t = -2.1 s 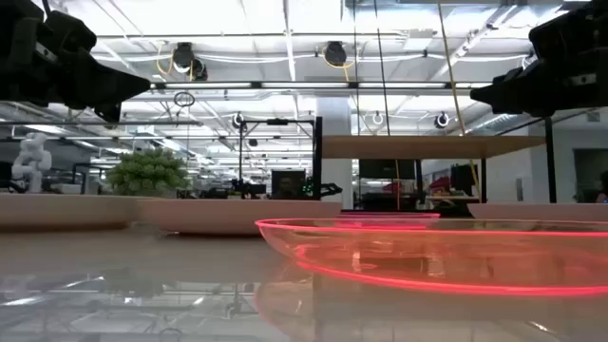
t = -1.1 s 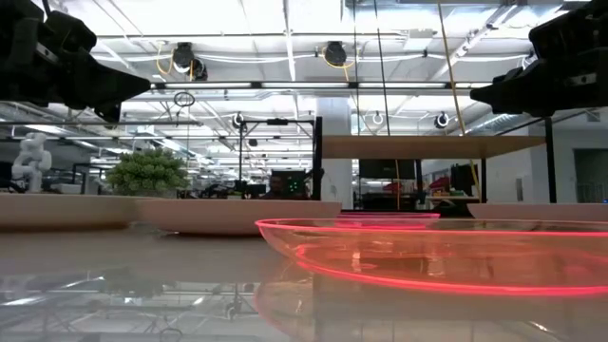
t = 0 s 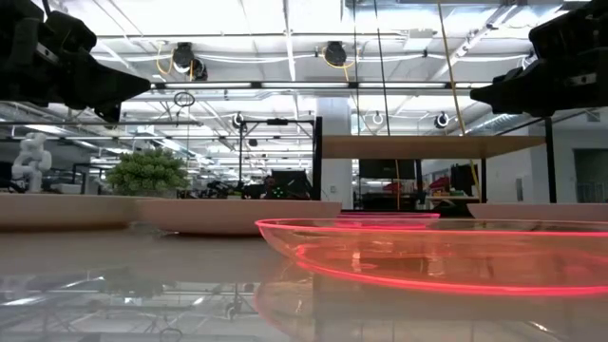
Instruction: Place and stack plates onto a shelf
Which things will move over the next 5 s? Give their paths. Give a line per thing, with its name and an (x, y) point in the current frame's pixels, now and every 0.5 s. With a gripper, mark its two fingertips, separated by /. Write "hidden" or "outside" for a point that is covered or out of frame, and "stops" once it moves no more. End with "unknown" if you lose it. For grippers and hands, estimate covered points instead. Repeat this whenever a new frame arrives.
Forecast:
robot's left gripper: (150, 87)/(149, 86) (150, 87)/(149, 85) (150, 86)/(149, 85) (150, 85)/(149, 84) (150, 82)/(149, 81) (153, 80)/(152, 78) outside outside outside (232, 19)/(223, 1) (264, 37)/(257, 21)
robot's right gripper: (474, 107)/(474, 107) (471, 98)/(471, 98) (468, 20)/(468, 20) outside outside outside (430, 12)/(430, 12) (460, 79)/(460, 79) (504, 111)/(504, 111) (545, 112)/(540, 116) (589, 150)/(551, 161)

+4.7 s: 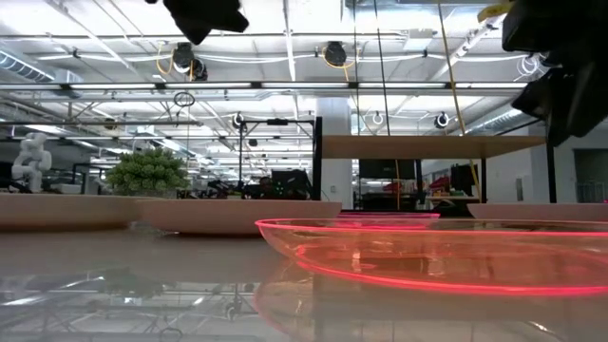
opaque pale pink plate: (568, 217) (568, 217) (549, 217) (530, 217) (544, 206) (545, 165) (541, 117) (523, 82) (499, 82) (477, 86) (463, 109)
translucent magenta plate: (381, 220) (381, 220) (371, 220) (360, 220) (355, 220) stops
robot's left gripper: (249, 27)/(240, 10) (266, 45)/(260, 30) (266, 44)/(260, 29) (267, 43)/(260, 29) (267, 43)/(260, 30) (269, 46)/(262, 33) (271, 49)/(265, 37) (271, 49)/(265, 37) (271, 49)/(265, 37) (271, 49)/(266, 36) (275, 43)/(270, 29)
robot's right gripper: (574, 129)/(554, 141) (581, 171)/(545, 174) (563, 213)/(542, 208) (554, 217)/(553, 216) (578, 208)/(577, 208) (576, 140)/(576, 140) (577, 88)/(577, 88) (545, 53)/(545, 53) (515, 67)/(515, 67) (482, 79)/(482, 79) (458, 103)/(458, 103)

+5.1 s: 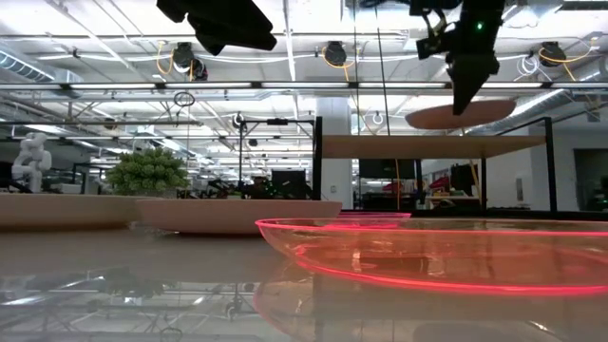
opaque pale pink plate: (461, 114) (464, 121) (466, 128) (464, 129) stops
robot's left gripper: (275, 44)/(269, 30) (275, 44)/(269, 30) (274, 44)/(269, 30) (274, 44)/(269, 30) (274, 44)/(269, 30) (275, 43)/(269, 30) (276, 41)/(271, 26) (239, 20)/outside (178, 55)/(159, 36) (24, 78)/outside outside
robot's right gripper: (459, 110)/(459, 110) (459, 123)/(459, 123) (463, 125)/(463, 125) (464, 125)/(464, 125) (464, 126)/(465, 124) (464, 100)/(466, 99) (446, 59)/(446, 63) (475, 55)/(467, 60) (494, 66)/(481, 71) (522, 62)/(502, 70) (526, 59)/(504, 68)

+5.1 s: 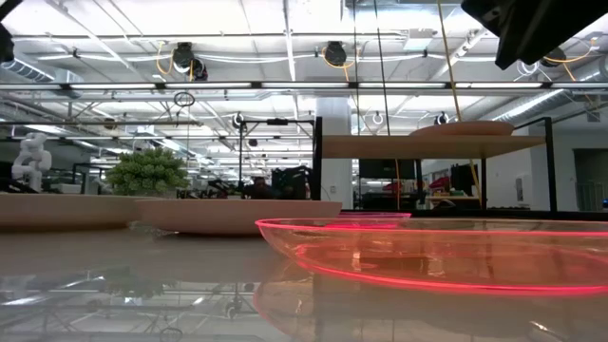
translucent orange plate: hidden hidden hidden hidden hidden (8, 182) (100, 139) (150, 128) (183, 128) (206, 128) (213, 131)
robot's left gripper: outside outside outside outside outside outside (103, 121)/(103, 121) (164, 121)/(164, 120) (168, 124)/(168, 123) (174, 131)/(174, 131) (183, 128)/(183, 127)
robot's right gripper: (526, 59)/(504, 68) (526, 60)/(504, 67) (524, 57)/(502, 65) (525, 57)/(502, 65) (524, 56)/(501, 64) (519, 48)/(496, 57) outside/(436, 8) (343, 91)/(331, 74) (291, 115)/(280, 97) (287, 134)/(278, 121) (296, 148)/(290, 142)

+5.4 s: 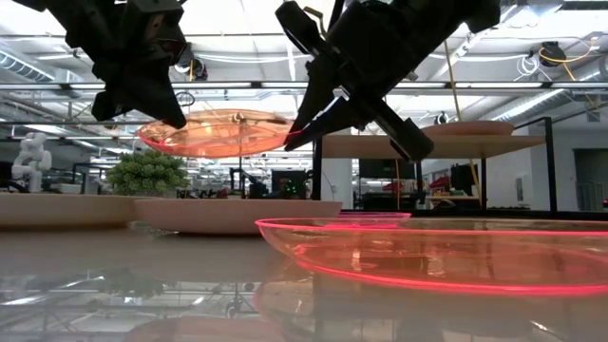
translucent orange plate: (219, 133) (227, 137) (253, 117) (296, 103) (340, 88) (363, 101) (363, 120) (364, 128) (367, 129) (365, 135) (365, 137)
robot's left gripper: (185, 127)/(185, 126) (204, 116)/(213, 99) (231, 80)/(240, 57) (240, 52)/(245, 26) (244, 43)/(248, 15) (247, 49)/(252, 23) stops
robot's right gripper: (294, 146)/(294, 146) (297, 147)/(297, 147) (326, 111)/(326, 111) (382, 56)/(382, 56) (382, 64)/(382, 64) (380, 93)/(380, 93) (378, 110)/(378, 110) (378, 121)/(378, 121) (380, 122)/(379, 122) (378, 123)/(376, 121) (382, 99)/(380, 95)

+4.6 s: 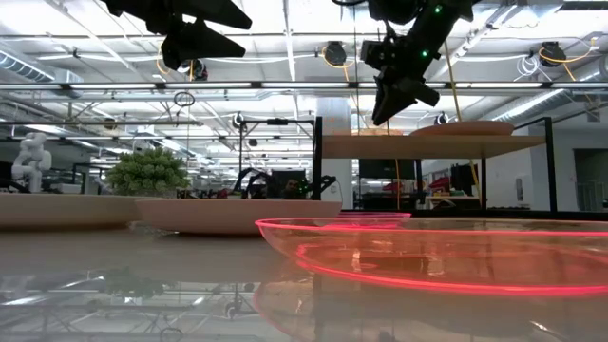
opaque pale pink plate: (239, 216) (239, 216) (239, 216) (239, 216) (239, 216) (239, 216) (245, 208) (262, 172) (274, 138) (273, 140) (279, 140)
robot's left gripper: (246, 52)/(251, 26) (246, 51)/(250, 22) (234, 31)/outside (176, 41)/outside (165, 149)/(117, 143) (174, 201)/(143, 218) (181, 212)/(176, 215) (194, 194)/(192, 196) (183, 124)/(180, 125) (167, 131)/(164, 131) (183, 111)/(180, 111)
robot's right gripper: (377, 121)/(375, 118) (390, 81)/(388, 79) (433, 71)/(428, 74) (466, 90)/(454, 94) (487, 92)/(472, 98) (487, 92)/(471, 98) (486, 92)/(470, 97) (458, 45)/(441, 53) (421, 107)/(401, 105) (409, 145)/(384, 135) (409, 147)/(393, 141)

